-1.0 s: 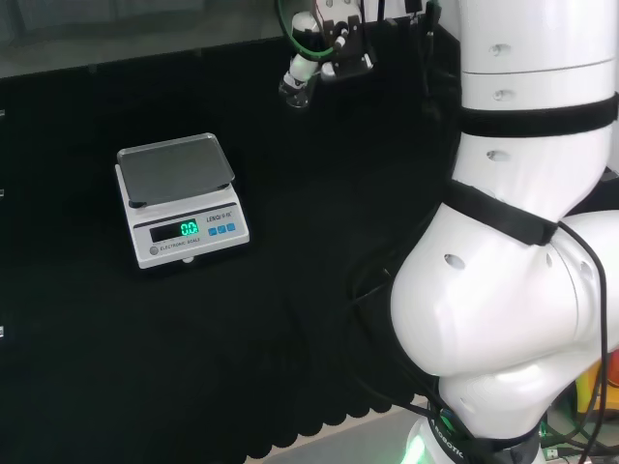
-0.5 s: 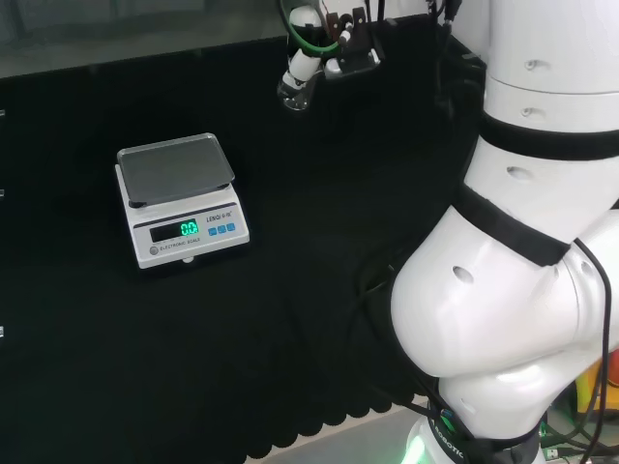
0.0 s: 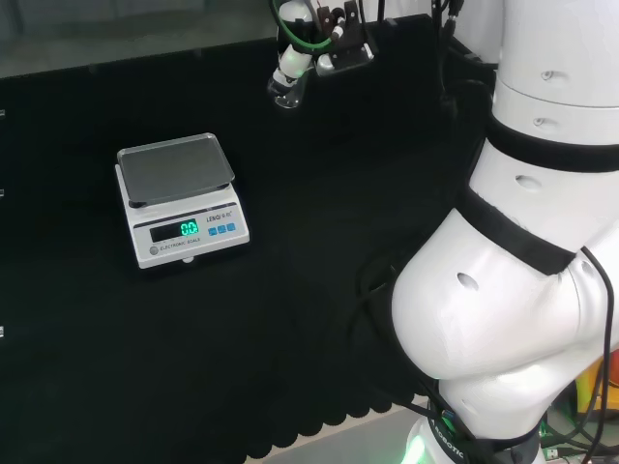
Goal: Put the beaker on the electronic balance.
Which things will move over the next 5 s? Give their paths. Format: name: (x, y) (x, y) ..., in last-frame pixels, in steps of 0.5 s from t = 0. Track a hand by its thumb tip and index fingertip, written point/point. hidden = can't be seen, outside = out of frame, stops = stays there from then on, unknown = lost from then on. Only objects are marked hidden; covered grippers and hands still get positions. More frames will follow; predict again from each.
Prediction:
clear glass beaker: (290, 87) (260, 85) (231, 90) (203, 108) (189, 120) (178, 132) (169, 137) (171, 152) (167, 162) (169, 162) (177, 161)
five-fingered robot hand: (276, 92)/(304, 77) (249, 86)/(275, 73) (221, 93)/(246, 79) (193, 114)/(217, 98) (177, 126)/(203, 110) (165, 137)/(192, 120) (154, 143)/(182, 125) (157, 159)/(185, 138) (154, 170)/(182, 149) (156, 174)/(183, 151) (163, 176)/(192, 153)

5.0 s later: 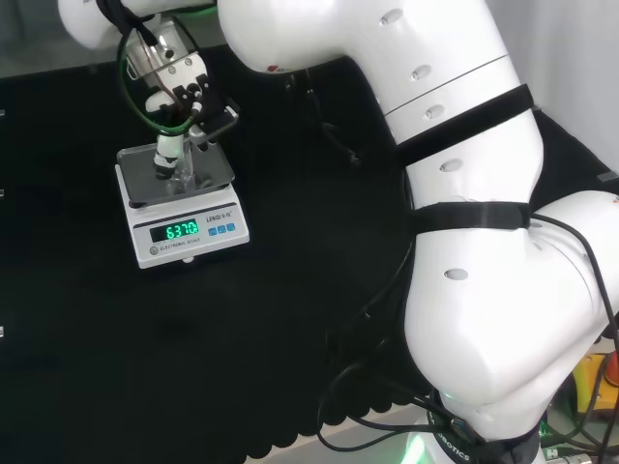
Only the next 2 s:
five-fingered robot hand: (163, 176)/(192, 153) (154, 172)/(194, 160) (145, 169)/(196, 168) (139, 160)/(198, 177) (146, 137)/(206, 140)

